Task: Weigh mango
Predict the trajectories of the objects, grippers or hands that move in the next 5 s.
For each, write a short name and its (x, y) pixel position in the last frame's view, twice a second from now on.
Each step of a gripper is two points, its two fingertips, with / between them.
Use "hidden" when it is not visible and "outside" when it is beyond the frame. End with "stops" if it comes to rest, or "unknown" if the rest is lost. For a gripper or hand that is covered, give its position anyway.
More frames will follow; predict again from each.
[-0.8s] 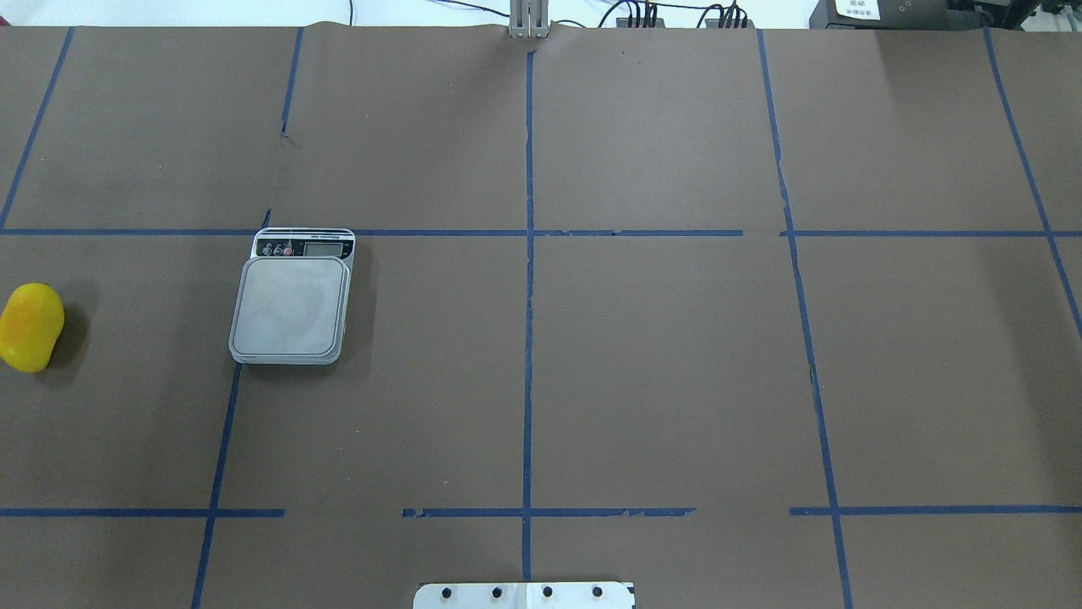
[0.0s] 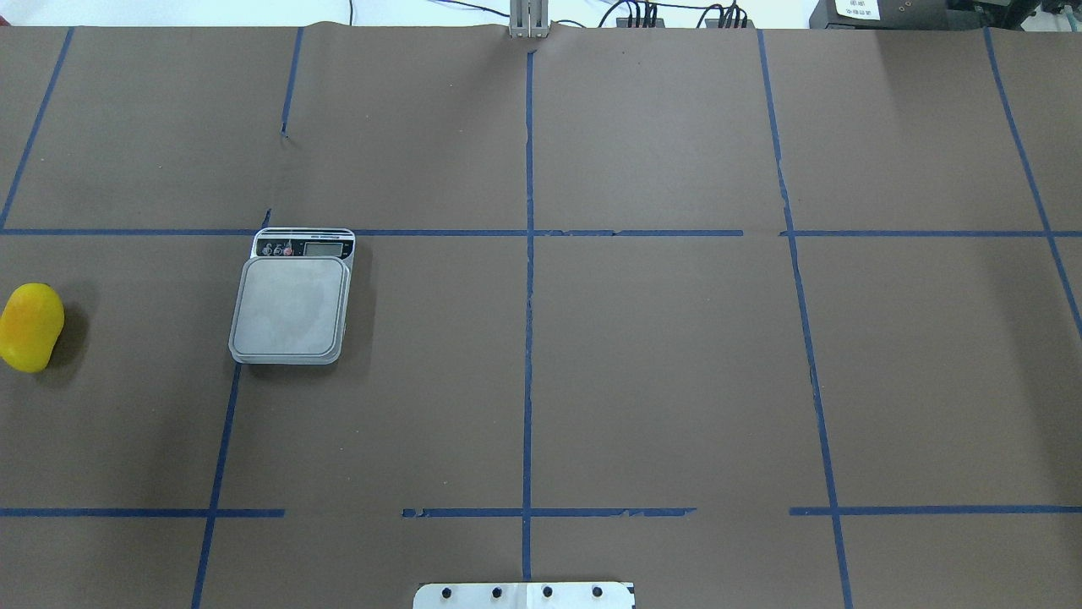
yellow mango: (30, 326) (30, 326) (31, 326) (35, 326) (40, 326) (45, 324) (60, 267) (161, 244) (252, 275) (282, 291) (282, 289)
black robot gripper: outside outside (18, 310)/(1, 317) (37, 317)/(9, 319) (55, 323)/(17, 322) (73, 328)/(26, 323) (93, 269)/(34, 264) (191, 239)/(134, 237) (279, 270)/(227, 271) (308, 285)/(254, 288) (303, 262)/(235, 269)

